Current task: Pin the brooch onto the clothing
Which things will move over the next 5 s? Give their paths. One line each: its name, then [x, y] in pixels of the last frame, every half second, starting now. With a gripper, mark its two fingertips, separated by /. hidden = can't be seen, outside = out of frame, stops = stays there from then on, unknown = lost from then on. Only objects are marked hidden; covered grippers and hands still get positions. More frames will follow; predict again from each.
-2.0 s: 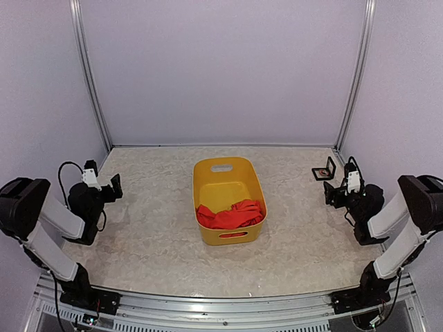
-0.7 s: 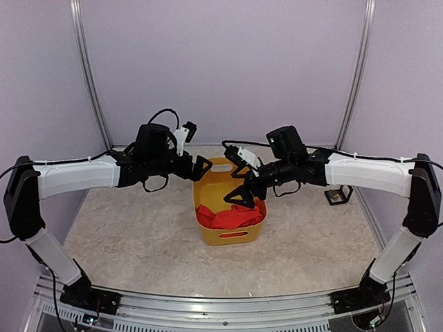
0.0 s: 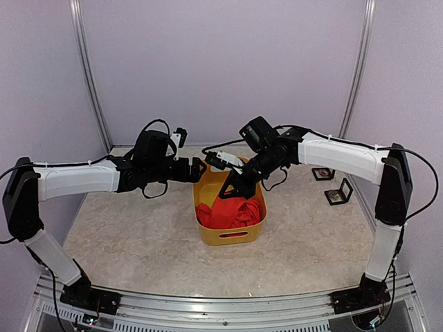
red T-shirt: [229, 214] [280, 120] [344, 128] [314, 132] [298, 130] [269, 150] [235, 178] [222, 254] [221, 257] stops
yellow plastic basket: [229, 201] [229, 201] [223, 206] [180, 191] [134, 166] [118, 159] [111, 159] stops
robot's left gripper: [181, 165]/[206, 168] [182, 169]/[207, 170] [198, 185]/[199, 185] [129, 154]/[129, 154] [107, 145]/[107, 145] [89, 134]/[100, 137] [83, 100]/[106, 105] [127, 98]/[152, 107] [158, 199]/[182, 203] [163, 254]/[185, 262] [168, 266]/[184, 274]
robot's right gripper: [220, 196]/[221, 195] [321, 26]/[321, 26] [328, 41]/[328, 41] [326, 48]/[326, 48] [315, 54]/[315, 54] [287, 68]/[287, 67] [228, 134]/[228, 134] [263, 148]/[279, 145] [221, 255]/[222, 241] [239, 284]/[239, 270] [248, 278]/[249, 270]

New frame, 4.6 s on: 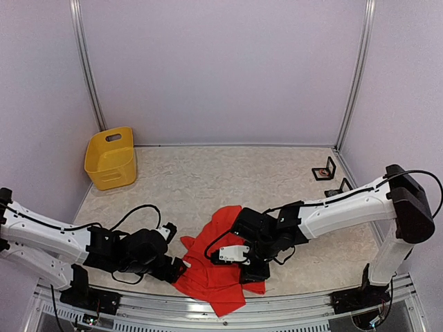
red T-shirt: [222, 259] [222, 257] [223, 256] [218, 229] [206, 161] [207, 131] [213, 175] [216, 213] [218, 224] [221, 223] [225, 218]
robot's left gripper: [163, 259]/[186, 269] [170, 268]/[182, 273] [175, 269]/[175, 269] [174, 225]/[174, 225] [156, 100]/[156, 100] [149, 57]/[149, 57] [176, 196]/[176, 196] [171, 271]/[183, 283] [136, 198]/[153, 196] [137, 222]/[152, 220] [149, 221]/[160, 220]
robot's right gripper: [241, 283]/[241, 269] [248, 275]/[249, 272] [244, 251]/[244, 251] [247, 203]/[247, 203] [246, 84]/[246, 84] [259, 40]/[259, 40] [252, 212]/[252, 212] [263, 271]/[267, 264] [273, 217]/[288, 211] [275, 220]/[278, 218] [297, 210]/[297, 210]

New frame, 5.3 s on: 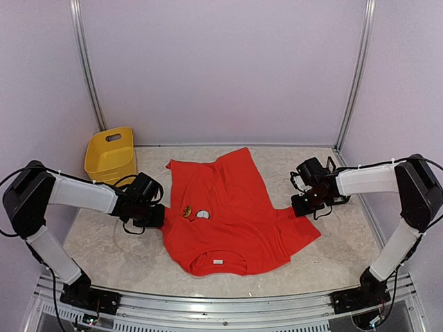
red T-shirt: [226, 218] [224, 218] [222, 224] [222, 224] [223, 225] [225, 230] [231, 240] [231, 240] [231, 240] [229, 224] [229, 241]
robot's left gripper: [160, 221]/[161, 221] [141, 212]/[141, 212] [125, 251]/[142, 248] [131, 200]/[152, 194] [149, 186]/[165, 182] [174, 196]/[174, 196] [172, 219]/[184, 220] [177, 204]/[190, 205] [191, 212]/[191, 212] [188, 171]/[188, 171] [189, 246]/[201, 257]
robot's right gripper: [297, 210]/[297, 210] [300, 204]/[301, 204] [304, 211]/[312, 208] [263, 173]/[277, 169] [245, 179]/[250, 178] [267, 205]/[267, 205] [282, 203]/[292, 201] [270, 189]/[281, 187] [273, 191]/[273, 191] [274, 157]/[274, 157] [283, 215]/[283, 215]

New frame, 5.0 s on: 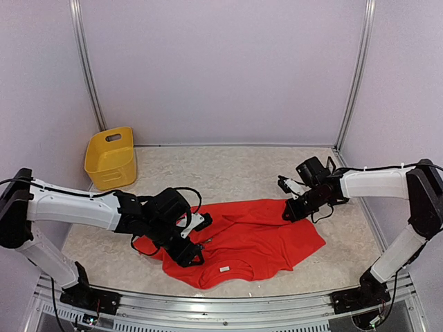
red T-shirt: [229, 243] [229, 243] [229, 243] [229, 243] [228, 226] [225, 213] [225, 208] [226, 204] [226, 208] stops
robot's left gripper: [190, 248]/[202, 260] [173, 217]/[179, 219] [174, 230]/[181, 232] [180, 236]/[180, 237] [170, 170]/[170, 170] [161, 134]/[161, 134] [173, 148]/[173, 148] [173, 139]/[173, 139] [156, 133]/[174, 135] [153, 167]/[172, 165] [138, 212]/[157, 207]
robot's right gripper: [283, 217]/[283, 217] [281, 216]/[281, 216] [281, 215]/[281, 215] [281, 212]/[281, 212] [277, 175]/[277, 175] [273, 123]/[274, 123] [263, 147]/[264, 147] [264, 132]/[264, 132] [266, 130]/[278, 134] [257, 143]/[264, 142] [204, 247]/[207, 238]

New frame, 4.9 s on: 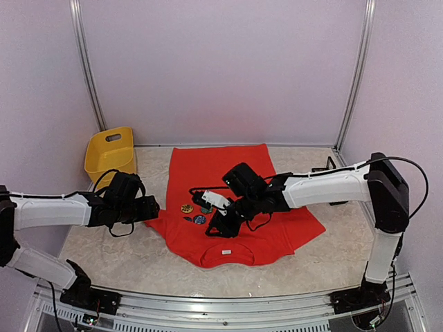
red T-shirt: [226, 208] [226, 208] [226, 208] [226, 210] [226, 210] [226, 210] [224, 216] [219, 222] [219, 223] [218, 217] [218, 215]
robot's left gripper: [140, 211]/[159, 207] [134, 215]/[153, 208] [132, 223]/[150, 216] [135, 229]/[150, 223] [143, 224]/[150, 221] [143, 221]/[143, 221] [135, 254]/[135, 254] [122, 267]/[123, 266] [149, 235]/[157, 234] [159, 226]/[164, 226] [171, 216]/[179, 219]
robot's right gripper: [208, 233]/[211, 225] [191, 260]/[194, 248] [195, 264]/[195, 264] [199, 264]/[199, 264] [202, 267]/[202, 267] [207, 266]/[207, 266] [213, 277]/[213, 277] [220, 290]/[219, 277] [269, 217]/[269, 216] [277, 218]/[277, 218] [259, 215]/[259, 215]

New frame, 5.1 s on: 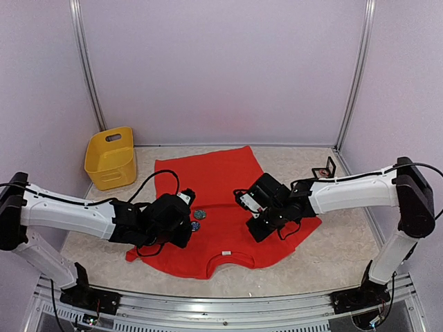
red T-shirt: [217, 215] [217, 220] [217, 235] stops
robot's left gripper: [184, 225]/[190, 228] [190, 273]/[194, 277] [185, 288]/[191, 294] [138, 237]/[145, 237] [125, 244]/[132, 242] [118, 194]/[141, 188] [129, 191]/[154, 190] [130, 193]/[154, 192] [131, 196]/[155, 194] stops
robot's right gripper: [252, 230]/[252, 230] [262, 272]/[262, 272] [267, 261]/[267, 261] [302, 231]/[302, 231] [313, 234]/[313, 234] [318, 175]/[332, 174] [316, 168]/[324, 166] [321, 173]/[326, 169] [318, 172]/[324, 168] [321, 169]/[325, 165] [325, 168]/[325, 168]

